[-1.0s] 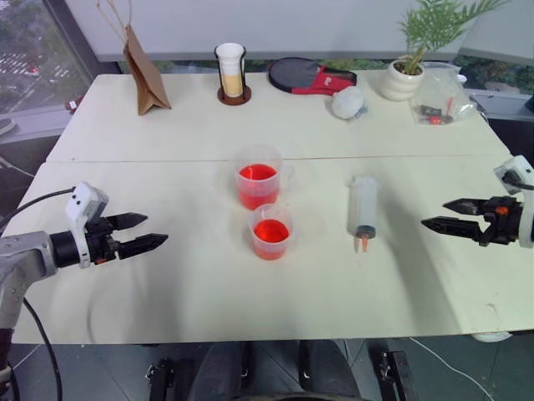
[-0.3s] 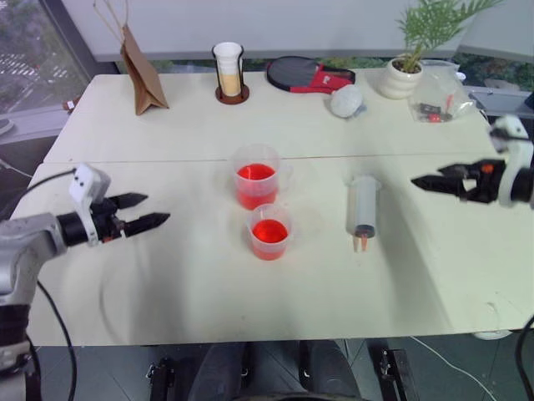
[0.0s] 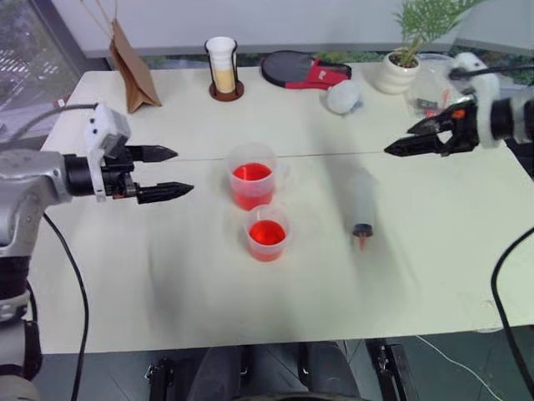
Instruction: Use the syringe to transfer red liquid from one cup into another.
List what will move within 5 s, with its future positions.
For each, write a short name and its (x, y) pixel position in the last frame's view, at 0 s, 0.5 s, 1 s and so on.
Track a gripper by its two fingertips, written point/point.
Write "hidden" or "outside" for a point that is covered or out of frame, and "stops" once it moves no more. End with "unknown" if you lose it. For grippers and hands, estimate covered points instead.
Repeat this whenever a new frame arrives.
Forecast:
clear plastic syringe: (362, 206) (361, 206) (363, 205) (320, 94) (264, 95) (239, 126) (240, 128) (241, 130) (241, 124) (234, 123) (255, 86)
left gripper: (194, 187)/(179, 155) (215, 214)/(210, 168) (222, 222)/(217, 176) (193, 178)/(178, 142) (196, 135)/(177, 100) (219, 83)/(197, 45) (230, 83)/(216, 60) (241, 84)/(234, 75) (243, 72)/(238, 66) (232, 73)/(224, 52) (186, 120)/(172, 100)
right gripper: (384, 150)/(406, 132) (357, 184)/(384, 179) (347, 194)/(370, 192) (303, 70)/(324, 63) (250, 93)/(271, 74) (226, 125)/(244, 107) (227, 127)/(245, 110) (228, 129)/(246, 114) (229, 127)/(247, 112) (222, 131)/(240, 116) (243, 78)/(265, 69)

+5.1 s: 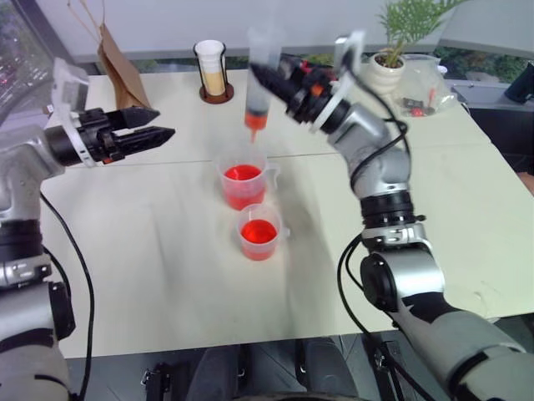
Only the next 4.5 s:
clear plastic syringe: (260, 77) (272, 121) (272, 162) (269, 165) (270, 167) (272, 172) (275, 176) (311, 90) (383, 181) (339, 209)
left gripper: (175, 131)/(160, 113) (196, 133)/(182, 113) (237, 108)/(228, 81) (272, 101)/(269, 74) (281, 108)/(278, 86) (281, 116)/(279, 100) (282, 124)/(279, 113) (201, 108)/(194, 99) (202, 212)/(193, 197) (216, 224)/(206, 209)
right gripper: (249, 64)/(272, 58) (256, 123)/(282, 115) (256, 170)/(281, 156) (253, 174)/(278, 159) (254, 174)/(278, 159) (256, 174)/(280, 158) (259, 173)/(282, 157) (300, 82)/(332, 79) (370, 166)/(390, 163) (342, 190)/(370, 200)

